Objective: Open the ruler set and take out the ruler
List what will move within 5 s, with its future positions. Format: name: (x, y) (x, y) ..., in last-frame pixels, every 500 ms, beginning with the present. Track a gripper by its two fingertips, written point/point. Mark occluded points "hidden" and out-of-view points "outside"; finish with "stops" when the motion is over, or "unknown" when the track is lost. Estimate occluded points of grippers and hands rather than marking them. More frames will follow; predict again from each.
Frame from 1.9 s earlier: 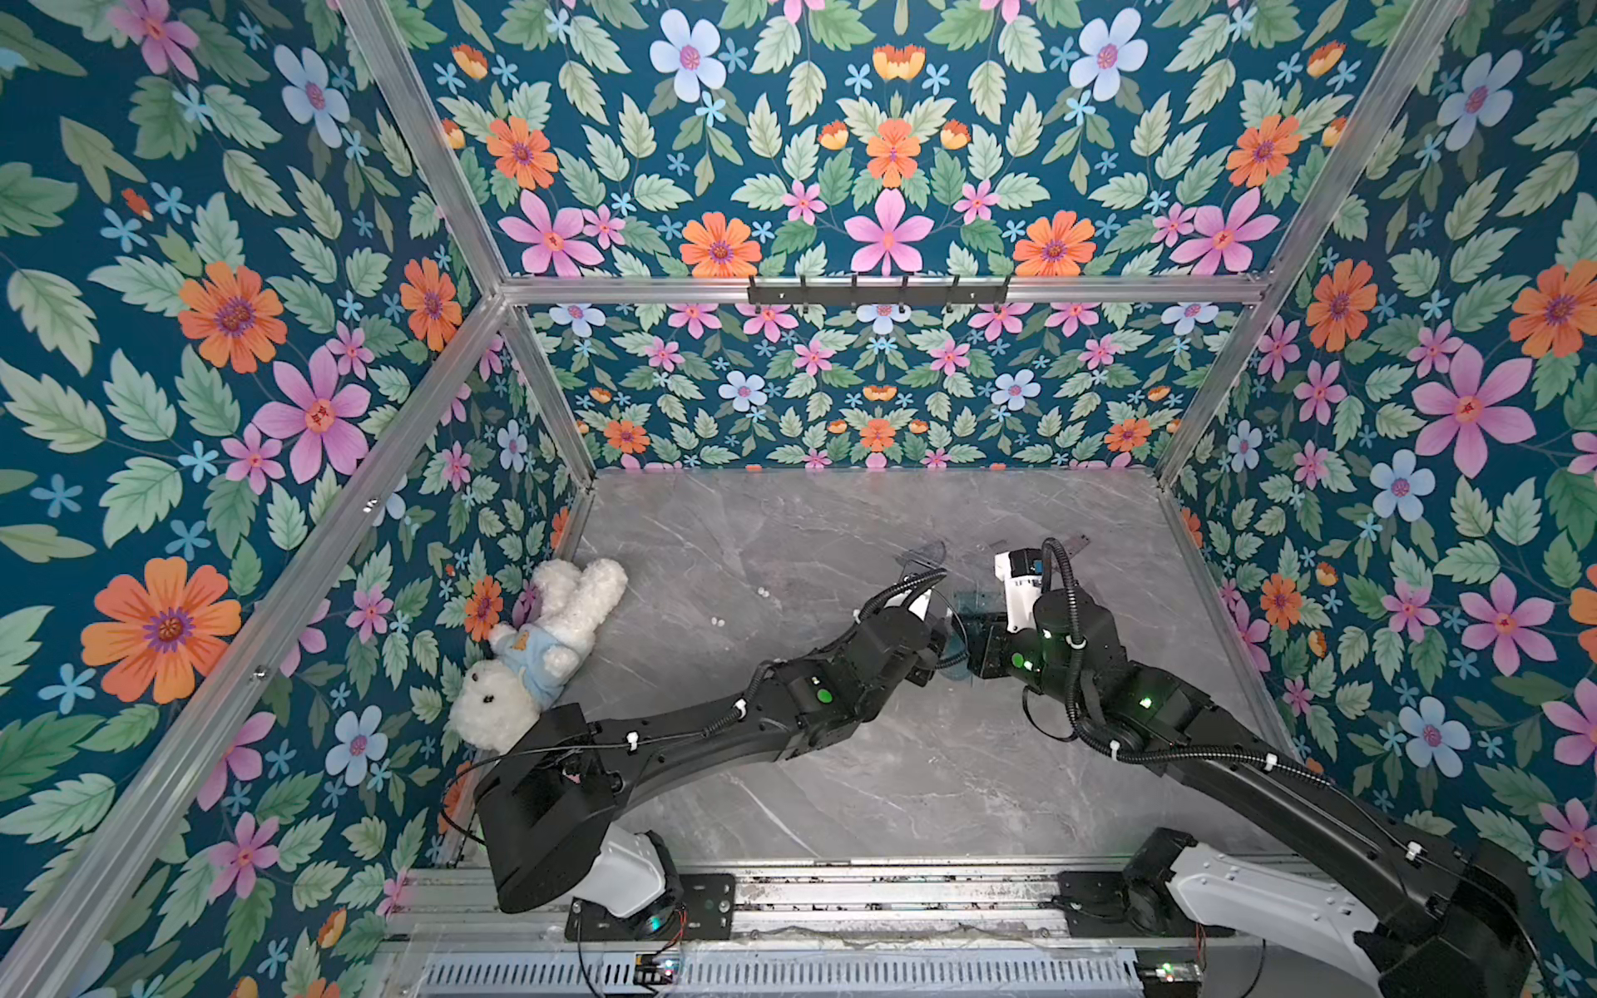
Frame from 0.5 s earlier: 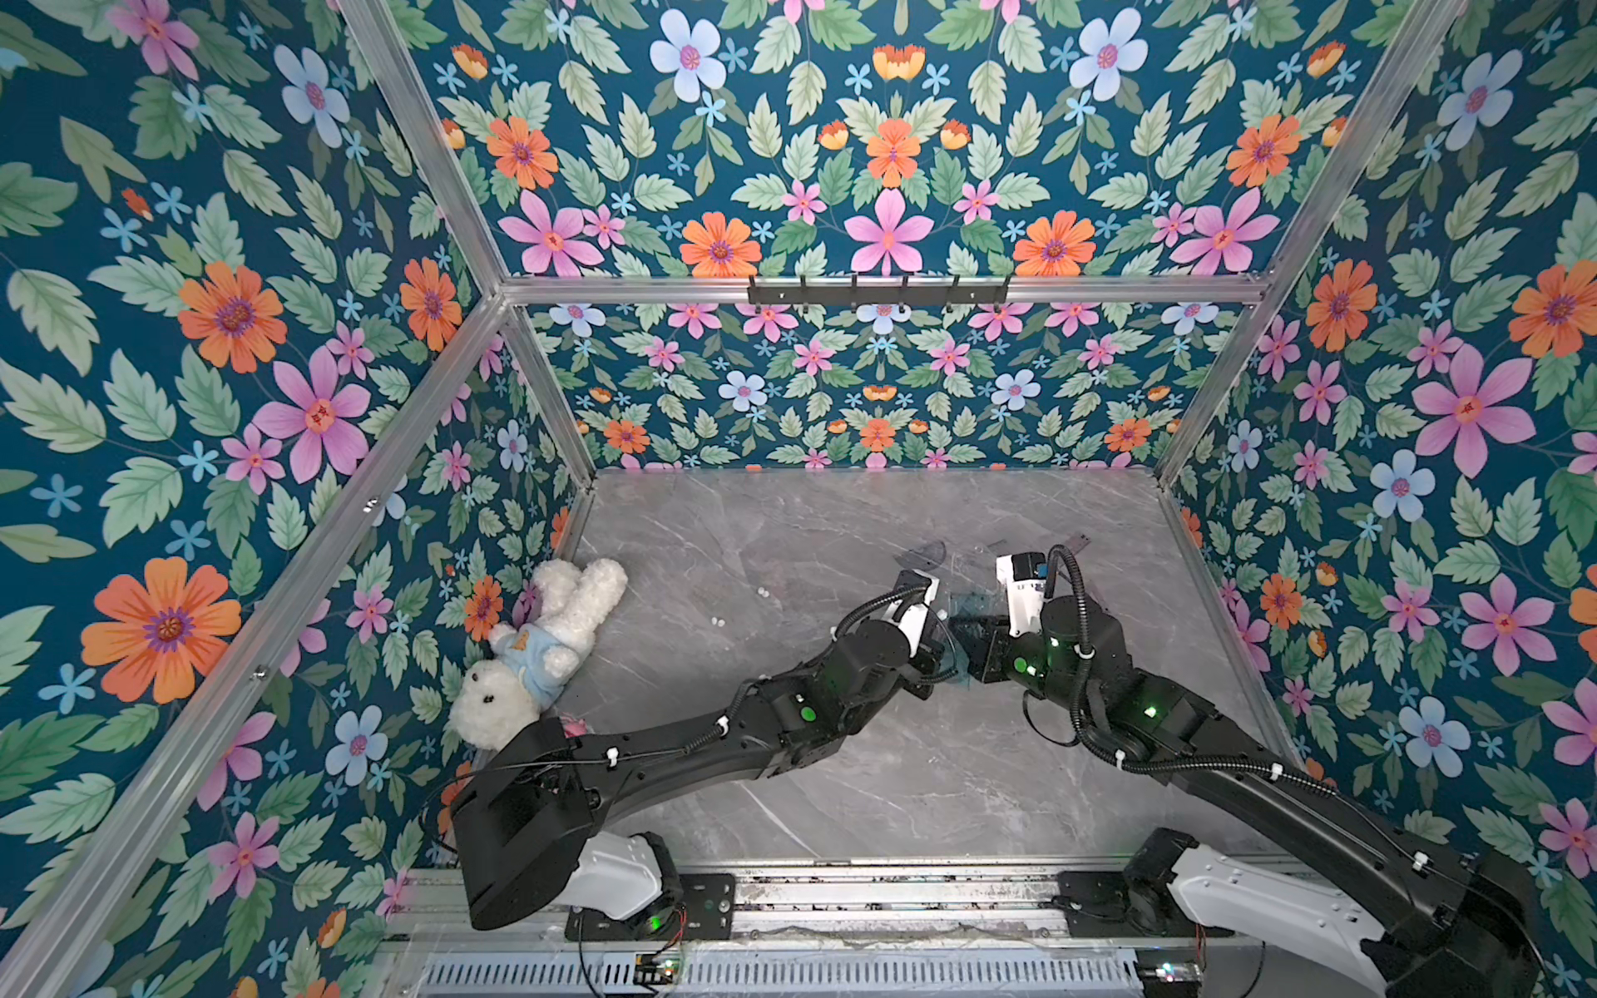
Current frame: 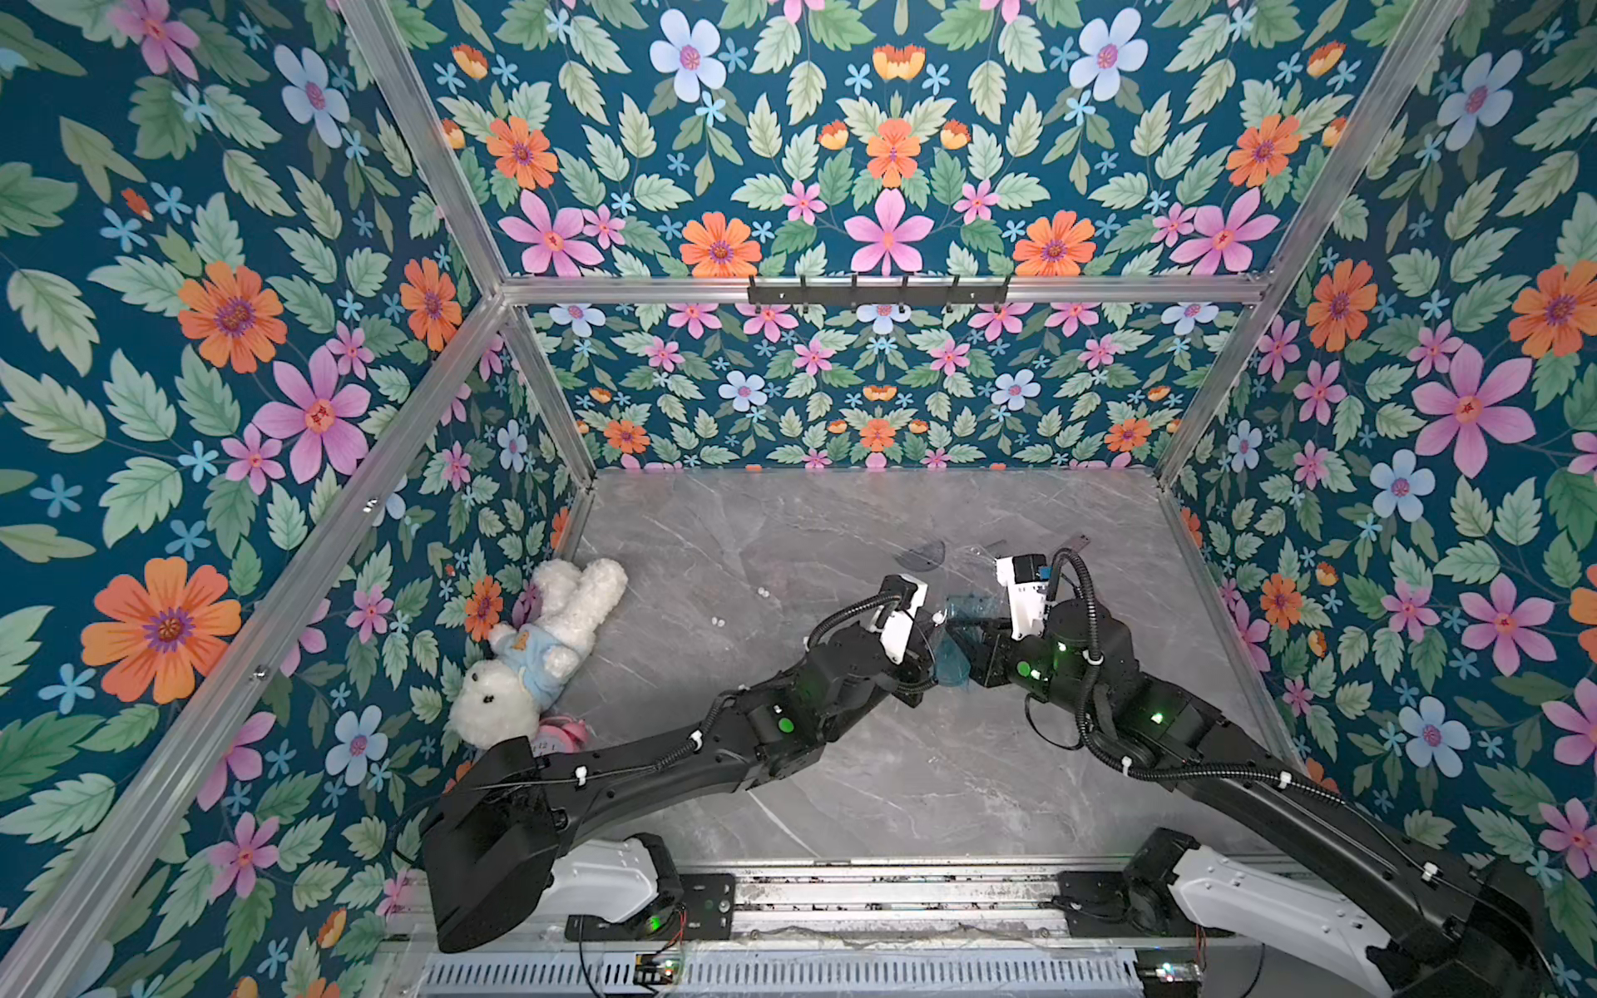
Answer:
clear plastic ruler pouch: (958, 624) (953, 621) (951, 629) (939, 628) (928, 627) stops
long teal triangle ruler: (963, 626) (958, 626) (958, 631) (946, 629) (933, 627) stops
teal protractor: (951, 654) (946, 656) (941, 651) (929, 645) (918, 639) stops
small teal triangle ruler: (956, 639) (951, 641) (948, 641) (936, 637) (923, 633) stops
robot's left gripper: (930, 622)/(931, 623) (920, 624)/(921, 625) (917, 618)/(919, 619) (875, 614)/(877, 615) (892, 628)/(893, 628) (898, 622)/(900, 623) stops
robot's right gripper: (950, 625)/(952, 624) (947, 626)/(950, 626) (956, 632)/(976, 630) (970, 642)/(992, 642) (922, 628)/(927, 628) (901, 637)/(913, 639) (902, 635)/(918, 637) (906, 630)/(920, 633) stops

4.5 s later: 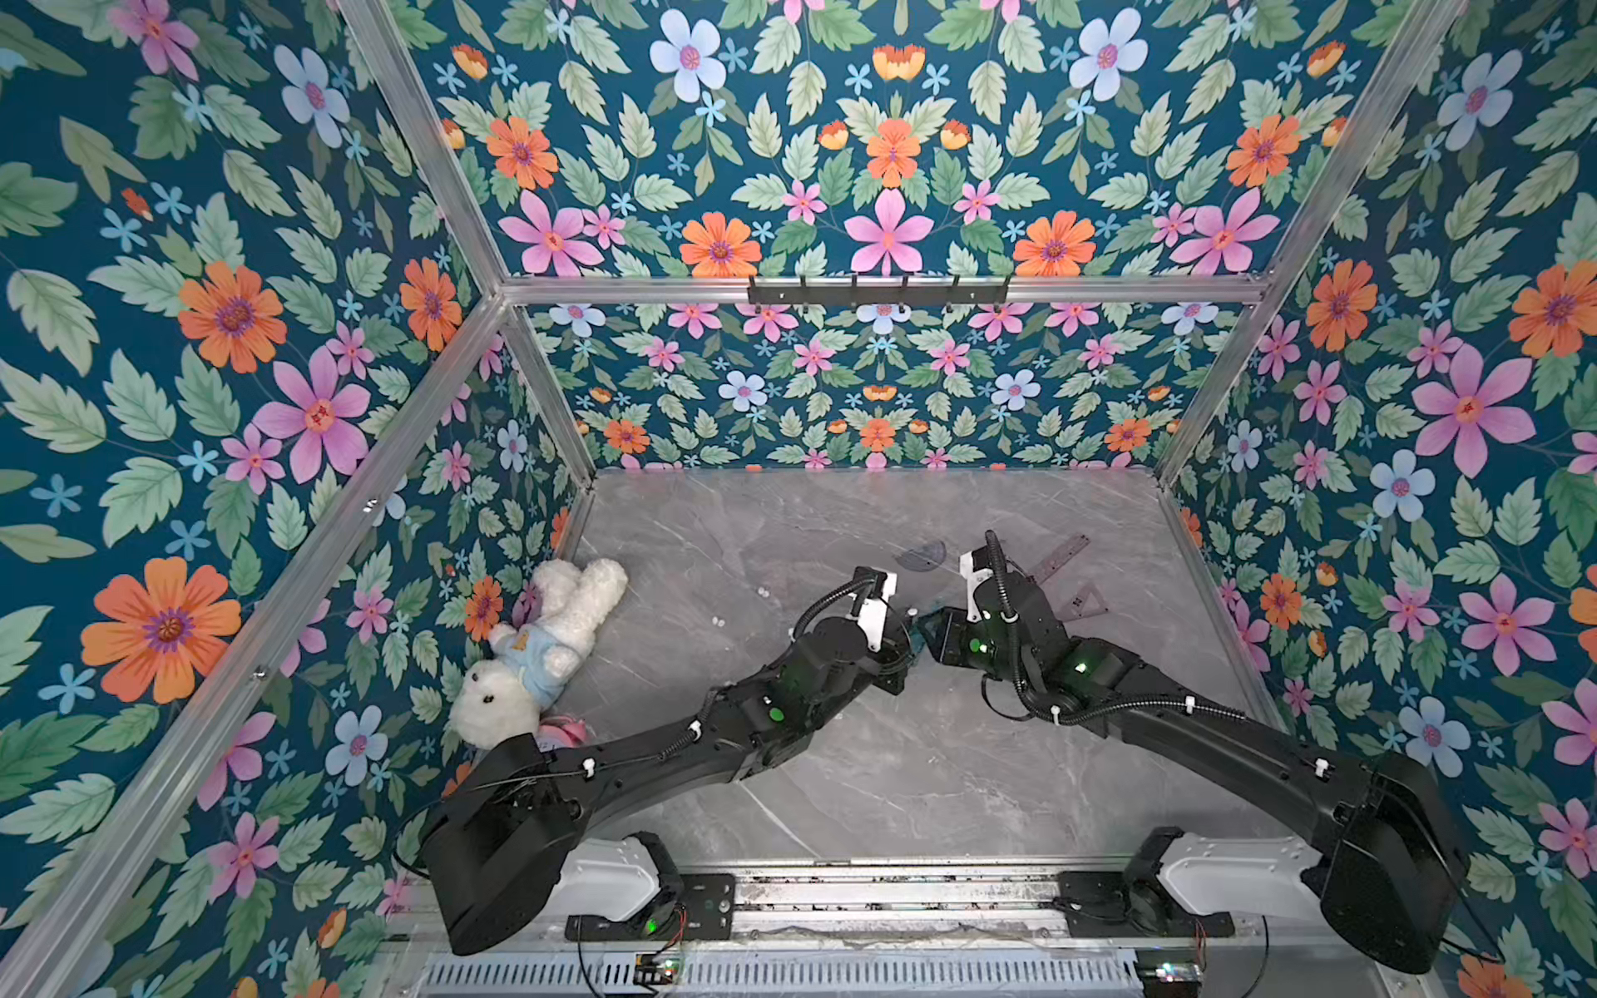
clear plastic ruler pouch: (921, 626) (920, 625) (919, 624) (916, 623) (911, 621) (887, 614) (863, 606) (849, 610) (836, 614) stops
long teal triangle ruler: (923, 626) (922, 626) (921, 626) (921, 627) (921, 629) (947, 679) (973, 729) (973, 729) (973, 729) (983, 717) (996, 702)
teal protractor: (911, 634) (910, 633) (909, 632) (908, 631) (906, 629) (885, 620) (863, 611) (849, 615) (836, 619) stops
small teal triangle ruler: (916, 629) (915, 628) (914, 627) (912, 626) (908, 624) (886, 616) (863, 609) (849, 613) (836, 616) stops
robot's left gripper: (909, 620)/(910, 621) (909, 617)/(911, 618) (909, 617)/(910, 617) (909, 614)/(911, 615) (899, 611)/(900, 612) (859, 602)/(861, 602) (849, 600)/(851, 600) (835, 603)/(837, 603) (823, 607)/(824, 608) stops
robot's right gripper: (919, 623)/(933, 625) (915, 630)/(928, 632) (918, 631)/(923, 632) (916, 631)/(922, 632) (926, 629)/(926, 629) (980, 649)/(980, 649) (1007, 695)/(1021, 698) (952, 738)/(994, 739) (949, 748)/(987, 749) (974, 722)/(1004, 729) (987, 699)/(1017, 708)

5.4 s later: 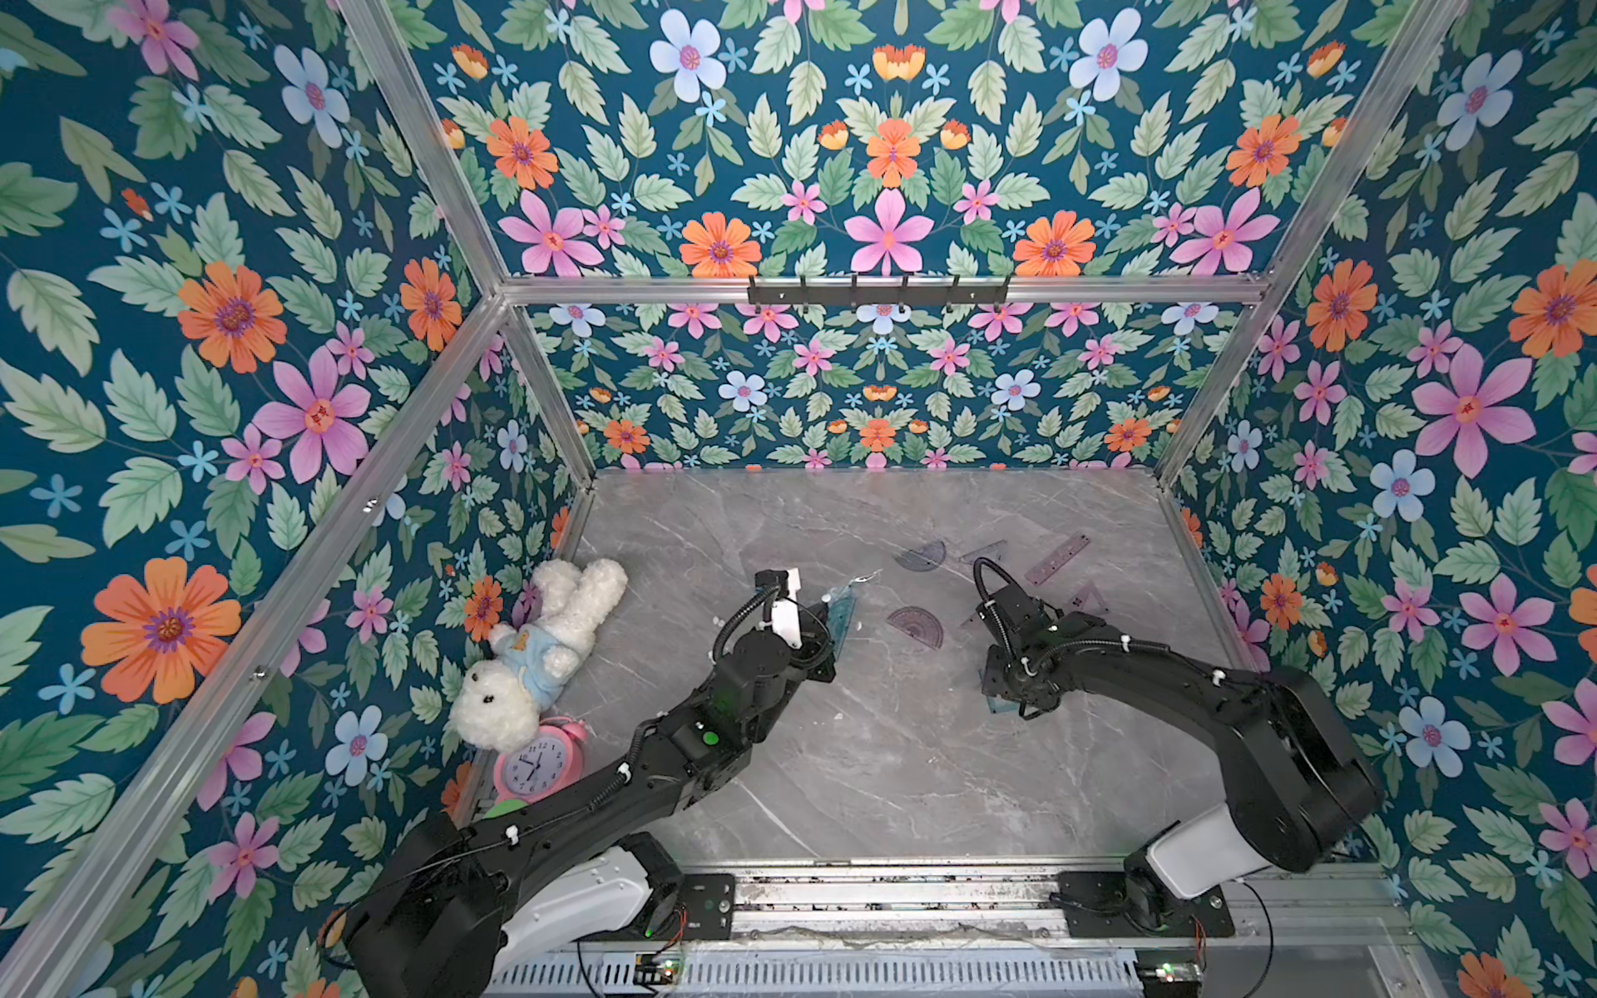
clear plastic ruler pouch: (838, 611) (888, 626) (918, 631) (916, 631) (913, 631) (901, 626) (869, 606) (862, 604) (855, 602) (873, 603) (904, 616)
teal protractor: (838, 616) (886, 631) (913, 639) (913, 641) (911, 641) (906, 636) (916, 661) (915, 675) (914, 688) stops
small teal triangle ruler: (838, 614) (886, 629) (913, 636) (911, 636) (908, 636) (898, 631) (867, 613) (861, 611) (855, 609) (871, 611) (902, 621)
robot's left gripper: (824, 606)/(826, 606) (870, 619)/(871, 619) (902, 625)/(903, 626) (902, 622)/(904, 623) (905, 623)/(907, 623) (889, 621)/(890, 622) (846, 608)/(847, 608) (840, 599)/(842, 599) (841, 600)/(842, 600) (855, 602)/(856, 603) (897, 616)/(898, 617)
robot's right gripper: (993, 685)/(1025, 692) (980, 638)/(1000, 642) (911, 654)/(921, 656) (903, 658)/(920, 661) (896, 655)/(906, 657) (905, 647)/(905, 647) (921, 678)/(921, 678) (922, 700)/(923, 700) (913, 700)/(916, 701) (929, 691)/(946, 696) (926, 642)/(932, 643)

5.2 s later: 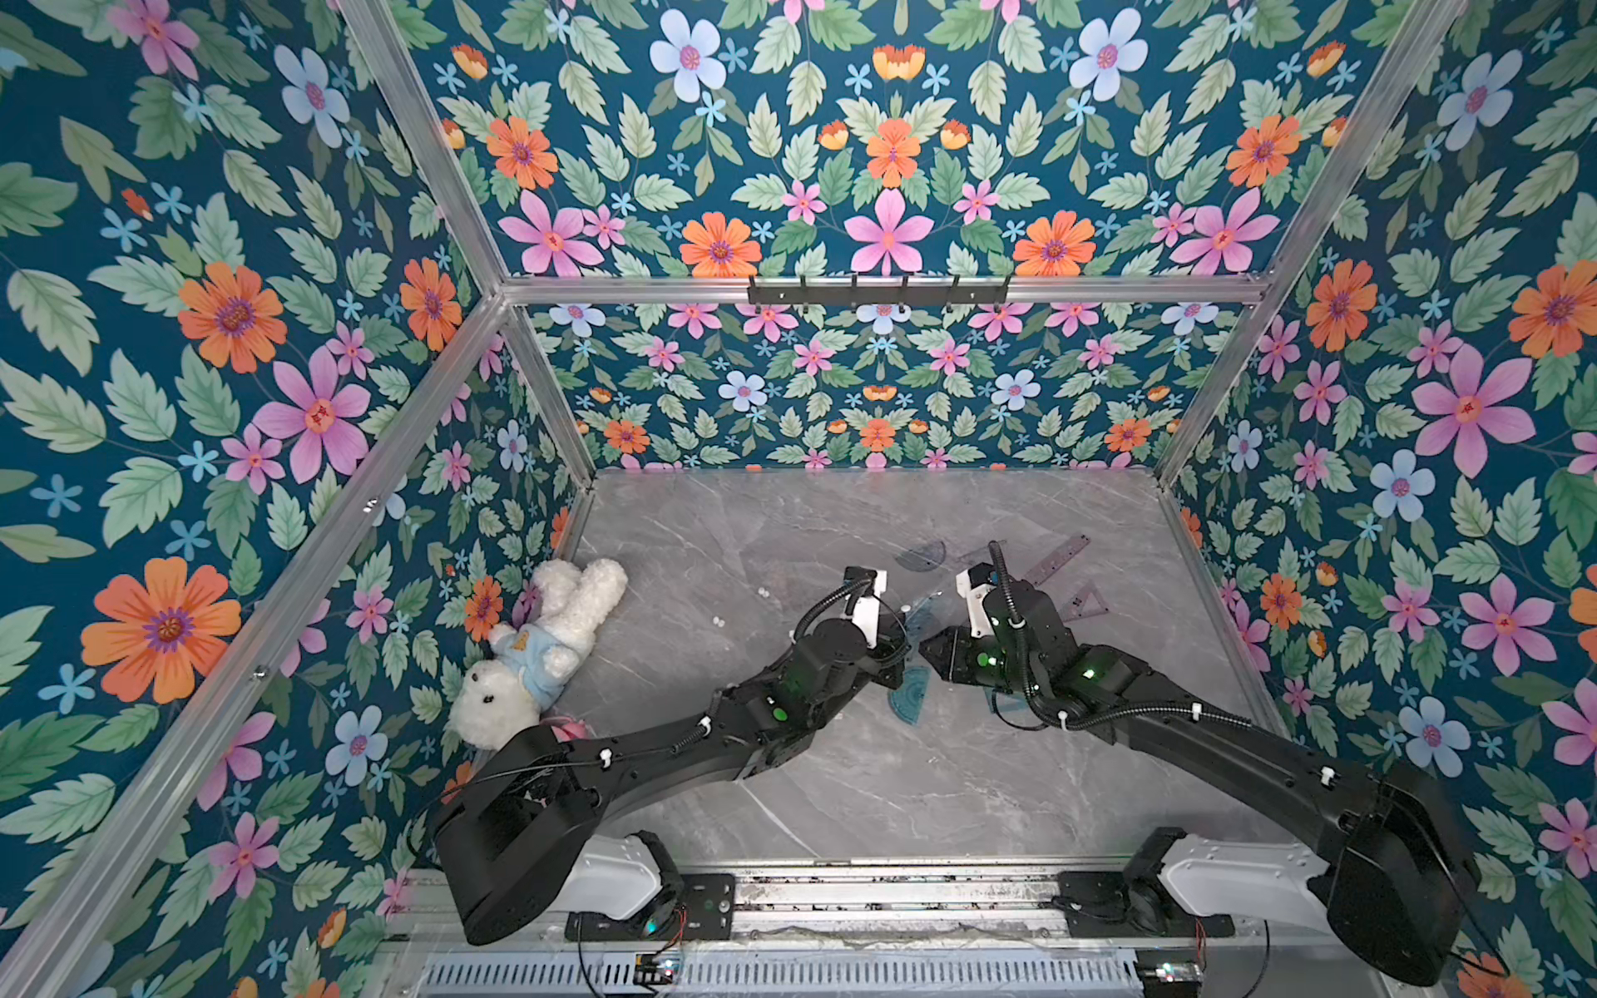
clear plastic ruler pouch: (911, 619) (915, 623) (917, 625) (913, 621) (909, 617) (867, 615) (816, 614) (793, 614) (790, 615) (794, 623) (803, 634)
small teal triangle ruler: (911, 624) (916, 628) (921, 630) (925, 625) (928, 620) (980, 647) (1045, 682) (1077, 681) stops
robot's left gripper: (902, 616)/(904, 617) (912, 618)/(913, 619) (918, 618)/(919, 618) (926, 620)/(927, 620) (910, 617)/(911, 617) (847, 601)/(849, 601) (785, 609)/(786, 609) (782, 617)/(783, 617) (780, 618)/(782, 618) (772, 626)/(773, 626) (752, 643)/(791, 632)
robot's right gripper: (920, 647)/(930, 648) (912, 647)/(930, 650) (905, 644)/(922, 648) (905, 639)/(917, 643) (919, 634)/(920, 634) (987, 648)/(988, 648) (1083, 692)/(1083, 692) (1085, 671)/(1086, 671) (1087, 657)/(1098, 682) (1115, 661)/(1140, 701) (1107, 663)/(1135, 705)

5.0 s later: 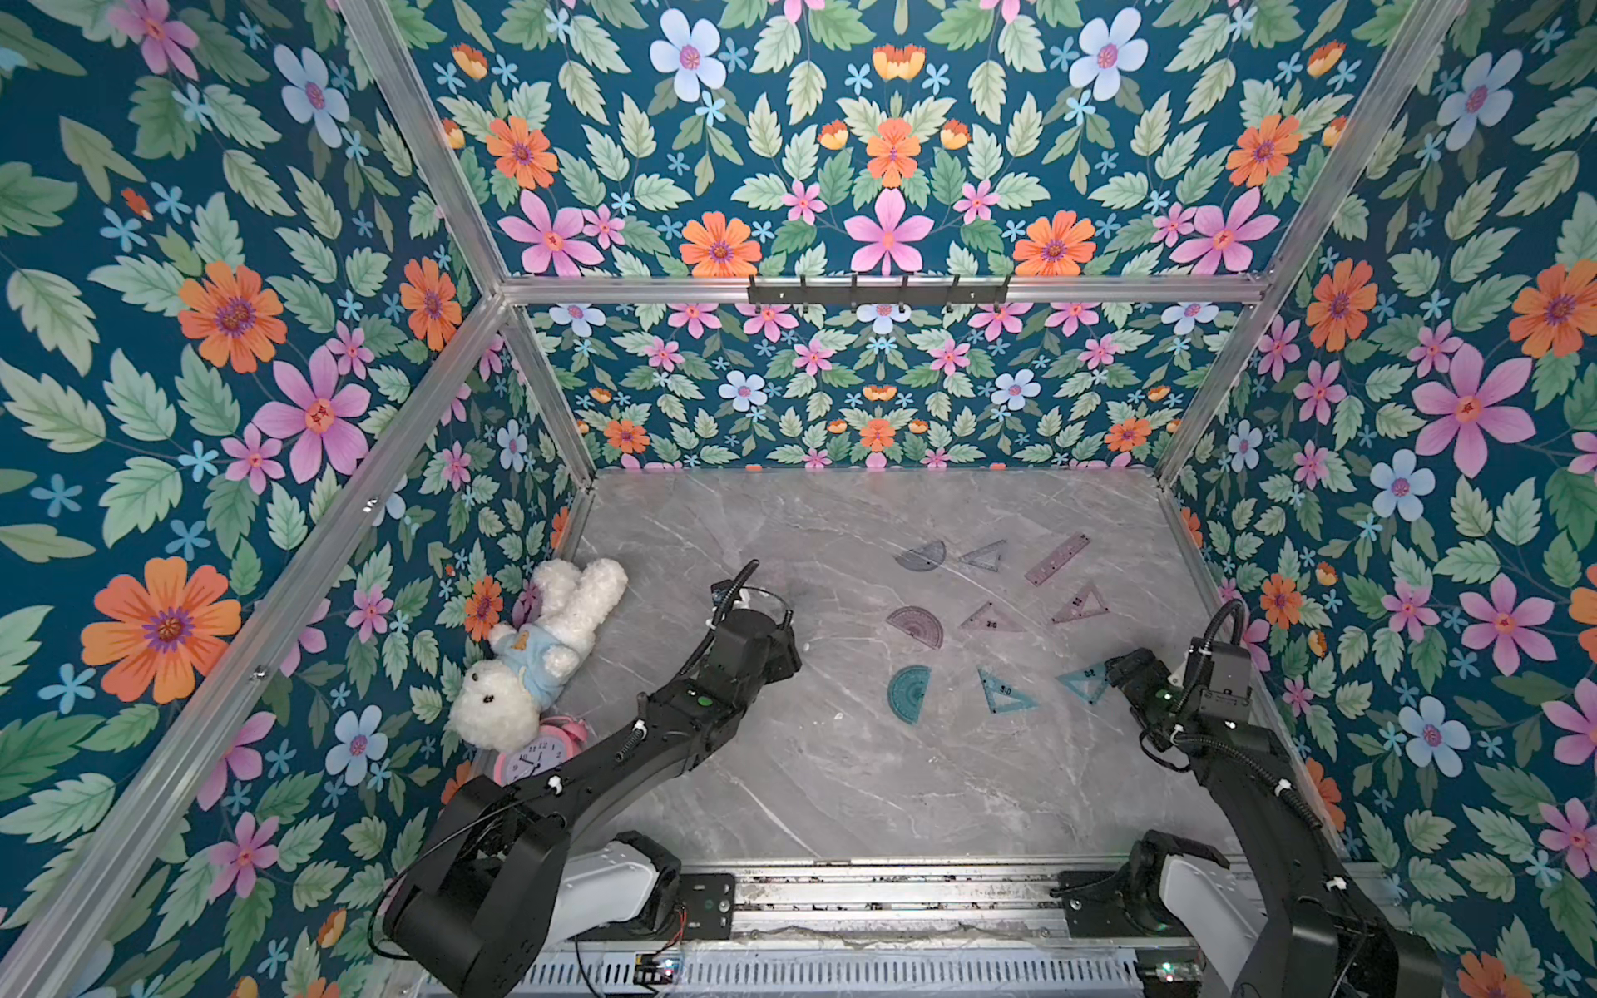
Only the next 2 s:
robot's left gripper: (752, 643)/(791, 632) (733, 634)/(792, 616) (646, 623)/(713, 605) (607, 639)/(670, 618) (628, 604)/(689, 597)
robot's right gripper: (1107, 663)/(1135, 705) (1087, 642)/(1120, 677) (1098, 624)/(1141, 645) (1072, 622)/(1120, 628) (1066, 608)/(1121, 613)

